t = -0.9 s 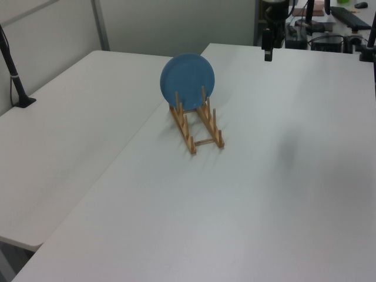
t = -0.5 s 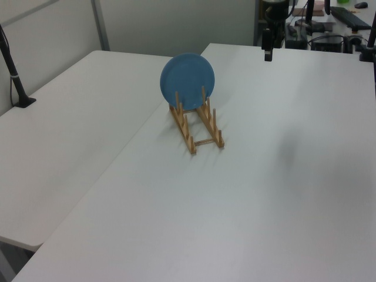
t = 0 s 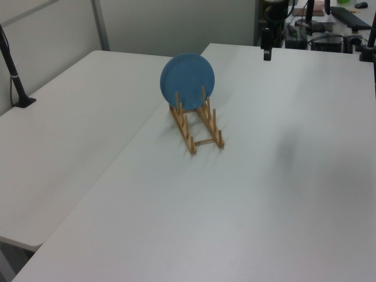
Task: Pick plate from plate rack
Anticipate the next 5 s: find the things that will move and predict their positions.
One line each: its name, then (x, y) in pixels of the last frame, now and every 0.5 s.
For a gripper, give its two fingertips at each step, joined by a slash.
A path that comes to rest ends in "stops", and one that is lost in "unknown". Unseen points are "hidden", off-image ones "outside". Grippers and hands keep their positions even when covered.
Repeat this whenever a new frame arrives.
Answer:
blue plate: (187, 82) (187, 82) (187, 82) (187, 82) (187, 82) (187, 82) (187, 82) (187, 81) (186, 76) (192, 60) (211, 65)
gripper: (275, 48)/(267, 60) (251, 40)/(242, 51) (226, 36)/(217, 50) (212, 50)/(205, 64) (207, 51)/(204, 57) (207, 52)/(204, 58) (207, 58)/(203, 65) (204, 56)/(202, 61) (203, 56)/(203, 57) (204, 30)/(204, 31) (218, 31)/(218, 32)

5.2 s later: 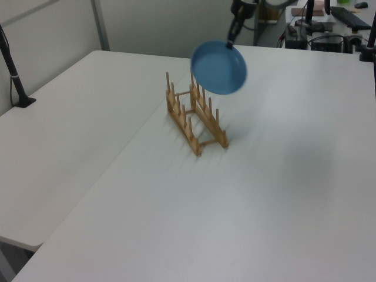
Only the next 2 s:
blue plate: (219, 68) (266, 90) (283, 118) (290, 126) (292, 129)
gripper: (228, 46)/(228, 46) (263, 71)/(263, 72) (274, 100)/(274, 100) (280, 111)/(281, 112) (275, 102)/(281, 107)

